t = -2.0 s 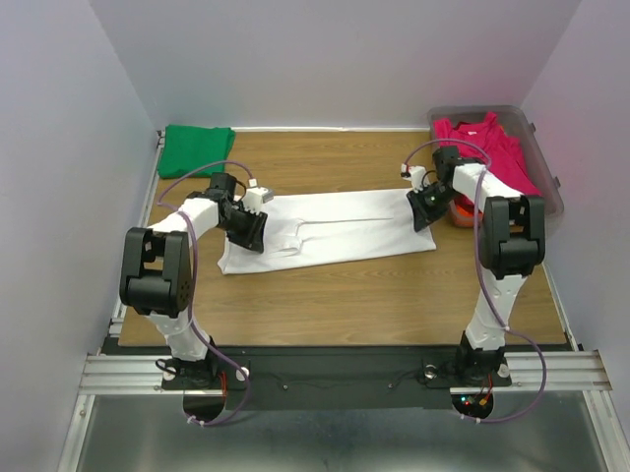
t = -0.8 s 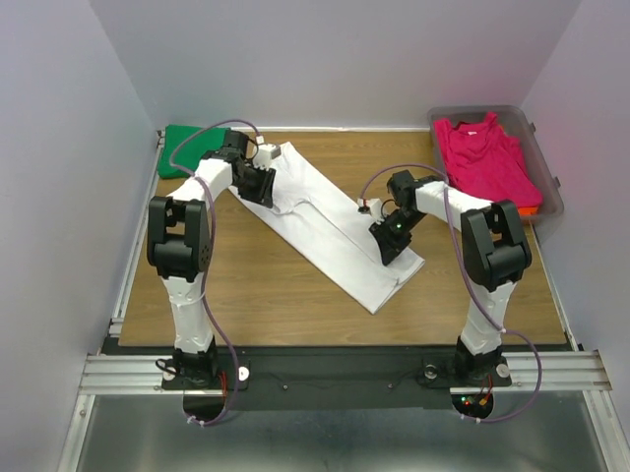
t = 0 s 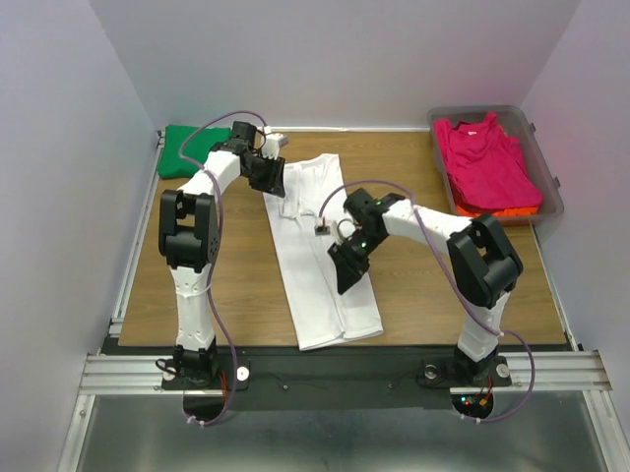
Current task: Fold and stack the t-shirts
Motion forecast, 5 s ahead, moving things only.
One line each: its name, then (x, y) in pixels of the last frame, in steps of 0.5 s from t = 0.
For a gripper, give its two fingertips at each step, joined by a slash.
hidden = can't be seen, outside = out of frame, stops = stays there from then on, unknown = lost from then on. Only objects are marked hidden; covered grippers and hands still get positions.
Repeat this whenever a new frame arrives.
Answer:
robot's left gripper: (277, 193)/(285, 195) (276, 191)/(288, 190) (270, 193)/(282, 189) (273, 190)/(284, 186) (275, 188)/(286, 184) (280, 186)/(289, 183) (296, 182)/(300, 181) (297, 182)/(305, 179) (262, 179)/(267, 176) (280, 184)/(283, 183) (274, 190)/(277, 189)
robot's right gripper: (339, 294)/(341, 290) (346, 247)/(349, 244) (344, 243)/(346, 241) (341, 248)/(343, 246) (341, 259)/(342, 258) (342, 263)/(343, 262) (343, 265)/(344, 264) (344, 265)/(345, 264) (321, 209)/(322, 208) (302, 182)/(306, 180) (284, 201)/(293, 199)

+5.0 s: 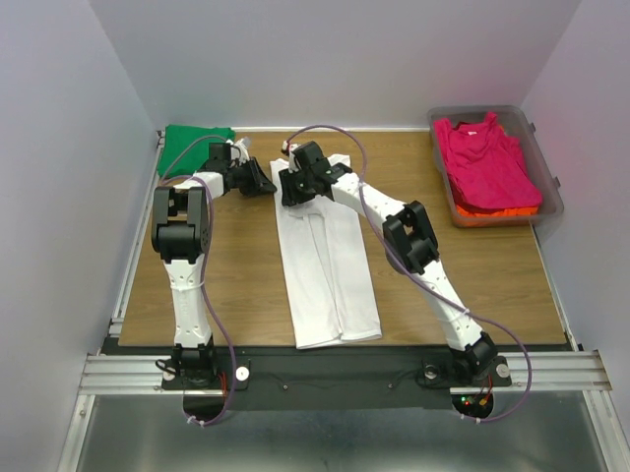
robot's left gripper: (274, 190)/(277, 189) (274, 190)/(276, 190) (281, 190)/(283, 189) (271, 193)/(273, 192) (266, 178)/(271, 176) (274, 191)/(278, 189) stops
robot's right gripper: (284, 202)/(292, 199) (288, 200)/(289, 200) (289, 200)/(290, 200) (289, 190)/(293, 188) (285, 194)/(293, 190) (274, 208)/(283, 200) (285, 212)/(291, 206) (287, 210)/(295, 202) (288, 205)/(290, 203) (299, 196)/(299, 196) (322, 191)/(322, 191)

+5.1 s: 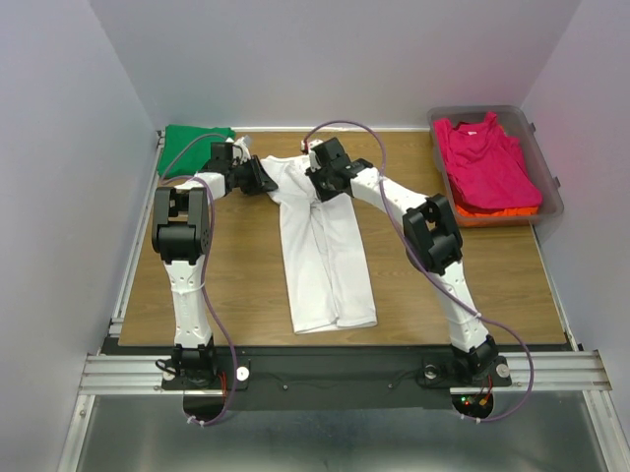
robot's right gripper: (321, 195)/(323, 194) (320, 196)/(324, 194) (321, 155)/(327, 155) (305, 170)/(314, 170) (302, 171)/(310, 171) (301, 171)/(307, 171) (303, 171)/(303, 171) (304, 169)/(304, 169) (311, 166)/(311, 166) (315, 166)/(315, 166) (313, 165)/(318, 165)

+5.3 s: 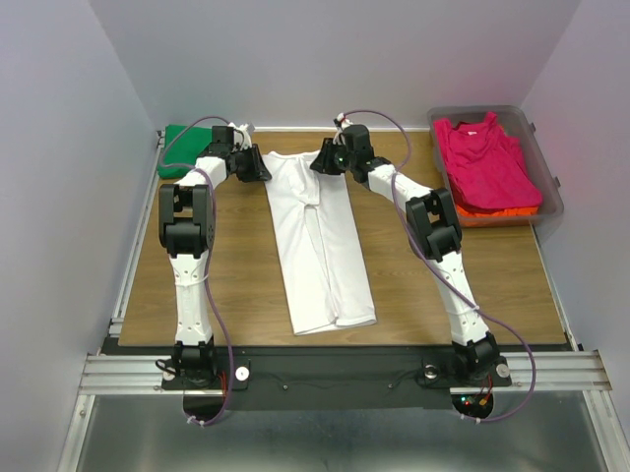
white t-shirt: (320, 241) (320, 241) (319, 240) (319, 240) (319, 240) (319, 240) (319, 240) (318, 239) (315, 236) (304, 225) (301, 222)
robot's left gripper: (266, 178)/(270, 177) (266, 178)/(270, 177) (266, 178)/(270, 176) (266, 177)/(270, 176) (266, 177)/(270, 176) (266, 177)/(270, 176) (266, 176)/(270, 175) (267, 177)/(273, 176) (285, 185)/(290, 185) (285, 178)/(291, 177) (271, 169)/(280, 172)
robot's right gripper: (311, 166)/(315, 166) (310, 166)/(316, 167) (311, 170)/(315, 170) (313, 170)/(313, 170) (319, 169)/(319, 169) (321, 168)/(321, 168) (329, 171)/(329, 171) (327, 170)/(334, 170) (315, 152)/(319, 153) (328, 163)/(334, 165) (336, 151)/(348, 149)

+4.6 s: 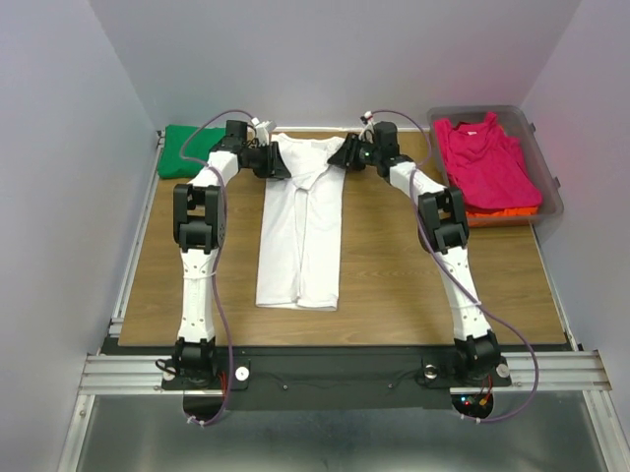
robot's left gripper: (284, 176)/(290, 175) (269, 168)/(277, 172) (266, 244)/(273, 252) (262, 259)/(267, 270) (267, 280)/(267, 293) (272, 296)/(269, 307) (276, 295)/(273, 304) (273, 297)/(273, 297) stops
robot's right gripper: (329, 161)/(336, 163) (336, 150)/(348, 147) (321, 227)/(329, 223) (332, 231)/(339, 226) (346, 240)/(352, 228) (347, 307)/(346, 293) (339, 307)/(337, 297) (348, 306)/(348, 294) (341, 308)/(339, 288) (335, 308)/(335, 307) (344, 309)/(344, 309)

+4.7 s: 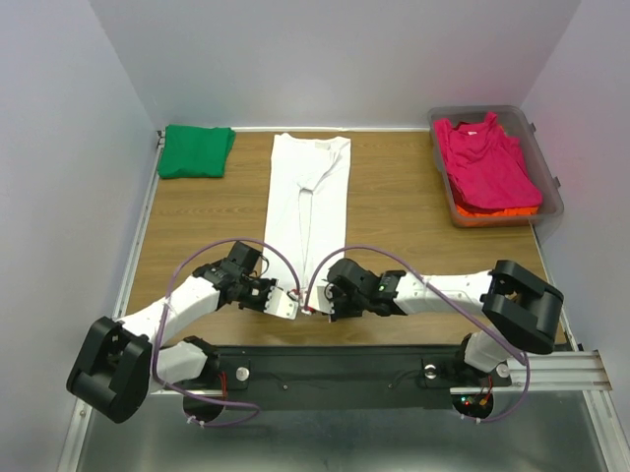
white t-shirt: (306, 222) (309, 215) (312, 208) (310, 197) (310, 189) (310, 187) (310, 187) (310, 186) (312, 193) (315, 214) (316, 240)
robot's left gripper: (269, 298)/(269, 298) (277, 288)/(277, 288) (283, 253)/(283, 253) (278, 202)/(278, 202) (280, 186)/(280, 193) (269, 197)/(271, 208) (275, 228)/(275, 241) (275, 235)/(275, 235) (280, 220)/(280, 220) (286, 265)/(286, 265) (287, 238)/(287, 238)
robot's right gripper: (336, 308)/(336, 308) (344, 300)/(344, 300) (344, 254)/(344, 254) (345, 211)/(345, 211) (345, 200)/(346, 190) (348, 212)/(350, 202) (335, 247)/(336, 238) (335, 238)/(335, 238) (344, 225)/(344, 225) (358, 274)/(358, 274) (354, 250)/(354, 250)

